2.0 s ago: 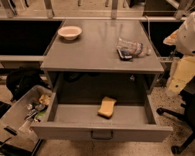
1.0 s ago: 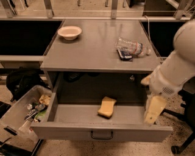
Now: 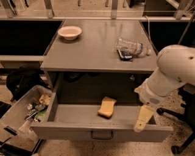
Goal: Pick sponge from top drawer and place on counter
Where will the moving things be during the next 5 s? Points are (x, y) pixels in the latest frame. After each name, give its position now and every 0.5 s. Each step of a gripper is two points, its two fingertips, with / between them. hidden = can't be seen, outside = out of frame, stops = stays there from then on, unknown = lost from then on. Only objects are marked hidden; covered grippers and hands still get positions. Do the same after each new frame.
robot gripper: (137, 130)/(135, 91) (121, 136)/(124, 99) (119, 134)/(123, 98) (110, 121)/(115, 87) (101, 109)/(108, 76) (97, 103)/(106, 73) (96, 104)/(105, 73) (100, 108)/(108, 77) (103, 109)/(110, 78) (102, 117)/(109, 86) (99, 131)/(105, 99)

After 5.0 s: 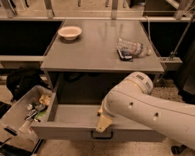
robot gripper: (99, 131)/(105, 99) (98, 132)/(105, 100) (97, 130)/(104, 98) (90, 115)/(100, 81) (94, 115)/(106, 78) (99, 114)/(114, 80) (101, 114)/(117, 80) (98, 121)/(113, 90) (97, 123)/(111, 94) (97, 121)/(111, 93) (100, 121)/(113, 95)

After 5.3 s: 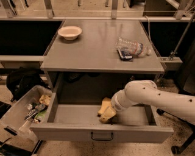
yellow sponge: (107, 108) (107, 108) (107, 108) (106, 108) (106, 108) (99, 107) (88, 102) (89, 90) (89, 78) (102, 52) (115, 26)
robot gripper: (101, 121)/(114, 96) (101, 121)/(113, 96) (102, 120)/(112, 98) (102, 118)/(110, 102) (103, 115)/(108, 105) (96, 115)/(101, 104) (85, 109)/(90, 98) (86, 98)/(91, 86) (87, 86)/(92, 75) (98, 59)/(104, 48) (109, 32)/(115, 22)

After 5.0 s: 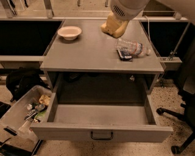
yellow sponge: (115, 26) (112, 30) (106, 35) (101, 41) (96, 47) (93, 52) (90, 55) stops
robot gripper: (109, 32)/(115, 22) (107, 36)/(113, 26) (102, 41)/(107, 32) (97, 46)/(102, 38) (92, 52)/(97, 44) (90, 56)/(94, 48) (88, 58)/(92, 51) (88, 58)/(92, 51) (88, 58)/(92, 51) (86, 60)/(92, 48) (84, 61)/(92, 46)

